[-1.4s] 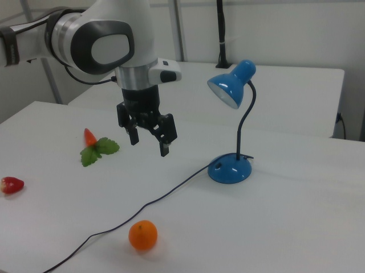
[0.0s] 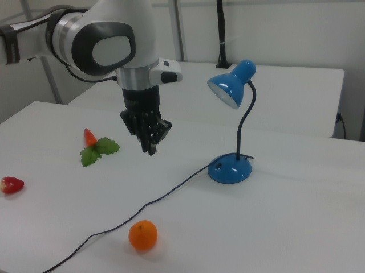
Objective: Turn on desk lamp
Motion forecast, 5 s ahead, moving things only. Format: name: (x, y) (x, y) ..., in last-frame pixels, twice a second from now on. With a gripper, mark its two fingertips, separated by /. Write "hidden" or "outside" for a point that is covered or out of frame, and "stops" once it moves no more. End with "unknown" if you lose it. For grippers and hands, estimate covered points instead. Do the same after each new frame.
gripper: (161, 154)/(155, 152) (179, 148)/(177, 147) (198, 147)/(198, 146) (201, 151)/(201, 151) (210, 161)/(210, 160) (218, 156)/(218, 156) (227, 158)/(227, 158) (230, 163)/(230, 162) stops

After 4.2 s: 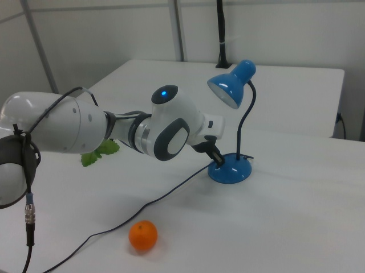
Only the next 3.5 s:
gripper: (232, 165)/(231, 165) (230, 165)/(230, 165) (231, 165)/(231, 165) (231, 165)/(231, 165) (232, 159)/(232, 159) (216, 156)/(216, 156) (183, 159)/(182, 158) (155, 154)/(141, 149)

